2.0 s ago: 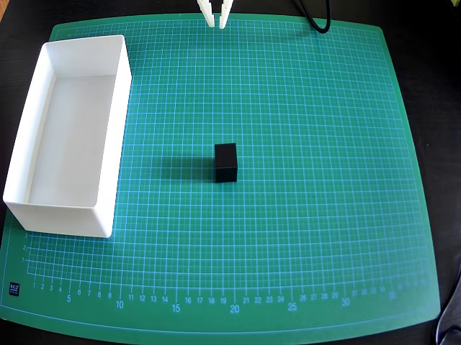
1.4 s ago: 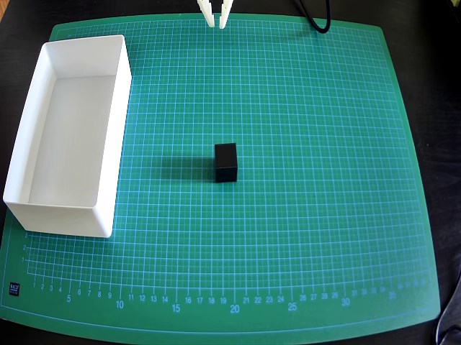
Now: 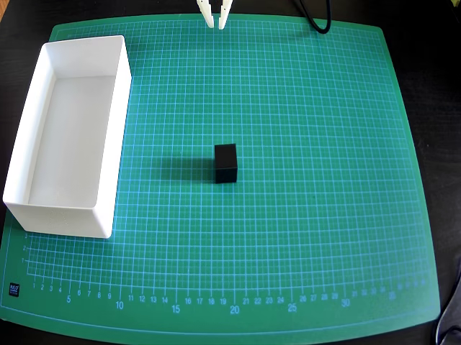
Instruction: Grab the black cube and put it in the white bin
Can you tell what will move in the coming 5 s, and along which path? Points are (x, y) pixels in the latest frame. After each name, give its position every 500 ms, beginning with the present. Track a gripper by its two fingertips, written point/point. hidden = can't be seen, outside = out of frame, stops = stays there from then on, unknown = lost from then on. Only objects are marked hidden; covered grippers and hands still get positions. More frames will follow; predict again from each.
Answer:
white robot gripper: (211, 27)/(221, 29) (180, 19)/(215, 20) (199, 105)/(239, 103) (203, 143)/(245, 142) (189, 137)/(236, 140) (202, 150)/(246, 153) (206, 169)/(247, 171) (211, 169)/(242, 172) (214, 169)/(240, 172) (213, 169)/(239, 172) (172, 147)/(199, 152)

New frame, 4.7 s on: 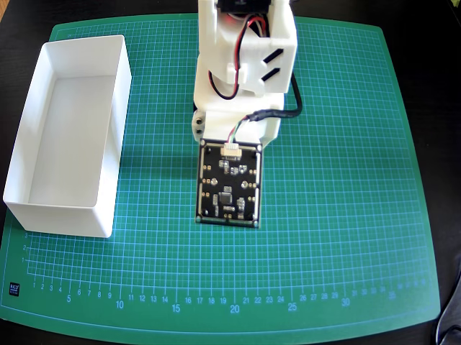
black cube: hidden hidden (76, 85) (62, 94) (55, 114) (56, 139) stops
white robot gripper: (212, 170)/(238, 172) (146, 132)/(172, 138) (79, 94)/(105, 103) (52, 97)/(77, 106) (41, 101)/(70, 110) (42, 85)/(80, 93) (55, 43)/(105, 49) (112, 60)/(169, 63) outside outside (165, 40)/(211, 42)

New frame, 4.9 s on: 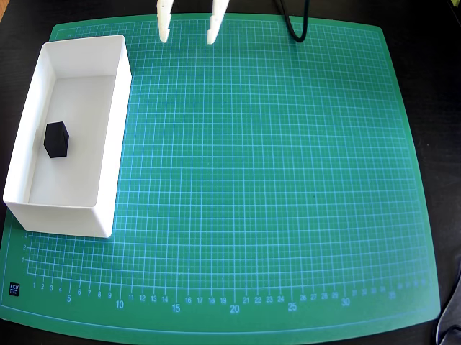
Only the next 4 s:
white robot gripper: (164, 42)/(210, 44) (170, 32)/(217, 34) (176, 22)/(224, 24) (181, 11)/(230, 14) (180, 24)/(225, 26) (178, 37)/(219, 38) (181, 42)/(217, 42) (198, 41)/(217, 42) (207, 40)/(217, 42)

